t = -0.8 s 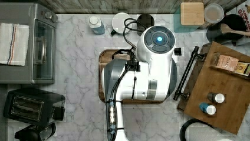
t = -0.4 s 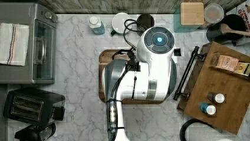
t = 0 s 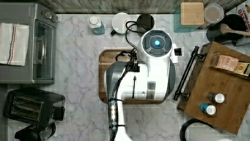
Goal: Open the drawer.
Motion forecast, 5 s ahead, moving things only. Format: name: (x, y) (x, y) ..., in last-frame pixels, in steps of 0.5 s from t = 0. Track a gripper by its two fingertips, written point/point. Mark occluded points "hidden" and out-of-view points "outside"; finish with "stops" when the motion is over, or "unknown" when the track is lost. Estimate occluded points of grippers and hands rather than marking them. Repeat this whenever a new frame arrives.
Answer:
wooden drawer with black handle: (217, 86) (217, 86) (217, 86) (217, 86) (217, 86) (217, 86) (217, 86) (217, 86) (217, 86) (217, 86) (211, 83)
gripper: (154, 70)/(139, 58) (166, 68)/(149, 59) (187, 68)/(171, 59) (200, 74)/(185, 64) (201, 67)/(185, 58) (199, 66)/(184, 57) (199, 69)/(184, 61) (192, 72)/(177, 65) (189, 74)/(175, 66) (189, 74)/(175, 66) (188, 72)/(174, 65)

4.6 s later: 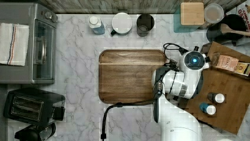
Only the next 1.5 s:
wooden drawer with black handle: (217, 86) (209, 83) (202, 79) (194, 76)
gripper: (188, 74)/(174, 66) (187, 72)/(173, 64) (178, 68)/(165, 59) (164, 62)/(151, 55)

